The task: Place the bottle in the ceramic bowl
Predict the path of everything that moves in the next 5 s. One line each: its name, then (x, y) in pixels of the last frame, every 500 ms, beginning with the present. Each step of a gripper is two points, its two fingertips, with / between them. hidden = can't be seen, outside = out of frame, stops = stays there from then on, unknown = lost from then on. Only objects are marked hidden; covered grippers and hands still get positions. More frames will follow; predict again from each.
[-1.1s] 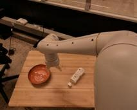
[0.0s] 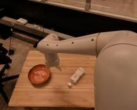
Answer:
small clear bottle with white cap: (76, 77) (76, 77) (76, 77) (76, 77) (76, 77) (76, 77) (76, 77) (76, 77) (76, 77) (73, 76) (69, 75)
robot's right gripper: (48, 73)/(61, 71) (48, 73)/(61, 71) (48, 73)/(61, 71) (55, 72)/(68, 71) (67, 72)/(78, 74) (72, 73)/(83, 76) (74, 73)/(85, 76) (74, 73)/(84, 77) (73, 74)/(83, 77) (76, 76)/(80, 77) (71, 72)/(72, 72)

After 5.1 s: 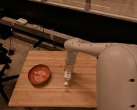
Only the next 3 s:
small clear bottle with white cap: (68, 74) (56, 73) (48, 72) (44, 72) (42, 70) (39, 71) (37, 73)
robot's right gripper: (69, 71)/(70, 71) (57, 68)/(58, 68) (45, 70)/(46, 70) (40, 71)/(46, 69) (33, 71)/(45, 64) stops

